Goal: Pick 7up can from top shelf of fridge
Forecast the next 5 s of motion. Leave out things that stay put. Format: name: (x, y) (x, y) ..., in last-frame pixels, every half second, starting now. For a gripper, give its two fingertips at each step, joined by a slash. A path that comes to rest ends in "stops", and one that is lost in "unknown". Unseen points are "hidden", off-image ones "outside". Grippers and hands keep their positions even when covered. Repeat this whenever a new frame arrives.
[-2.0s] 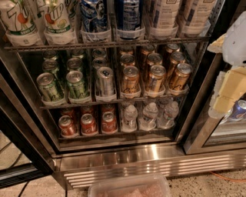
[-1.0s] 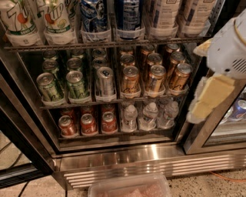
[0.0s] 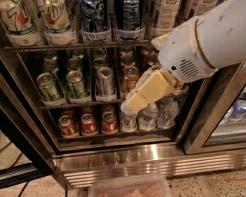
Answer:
robot gripper with yellow fingers: (125, 110)/(152, 42) (102, 124)/(140, 53) (79, 138)/(128, 64) (53, 117)/(113, 50) (30, 74)/(109, 22) (31, 36)/(117, 5) (31, 24)/(120, 0) (19, 23)/(109, 0) (13, 31)/(100, 4) (11, 41)/(90, 11) (13, 47)/(84, 18)

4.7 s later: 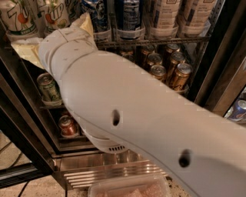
robot gripper with yellow fingers: (12, 44)/(87, 13) (14, 48)/(82, 20) (16, 47)/(76, 23) (19, 42)/(75, 20) (25, 34)/(72, 17) (31, 27)/(71, 14) (34, 23)/(71, 11) (37, 20)/(73, 8) (38, 17)/(75, 6) (38, 15)/(75, 4) (38, 15)/(74, 4)

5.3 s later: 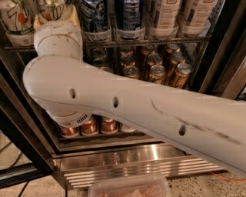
white 7up can: (54, 15) (54, 15) (53, 13) (52, 12) (53, 8) (61, 10) (67, 13) (82, 23) (95, 37) (102, 48) (98, 50)
white 7up can: (64, 8) (64, 8) (63, 9) (61, 11) hidden hidden (58, 16) stops
robot gripper with yellow fingers: (38, 15)/(72, 5) (38, 15)/(72, 5) (35, 12)/(71, 4) (30, 8)/(70, 1) (30, 3)/(73, 0) (35, 4)/(80, 0) (41, 9)/(86, 0) (55, 20)/(98, 9) (72, 36)/(111, 23) (82, 49)/(119, 33) (78, 52)/(115, 35)

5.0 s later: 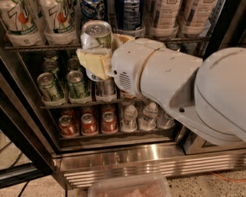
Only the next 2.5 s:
white 7up can: (98, 50) (95, 60) (92, 65) (96, 66) (96, 71) (95, 77)
robot gripper with yellow fingers: (78, 52)/(115, 35) (75, 61)/(110, 43) (74, 66)/(106, 49) (78, 68)/(109, 49) (78, 74)/(109, 51) (77, 81)/(108, 54)

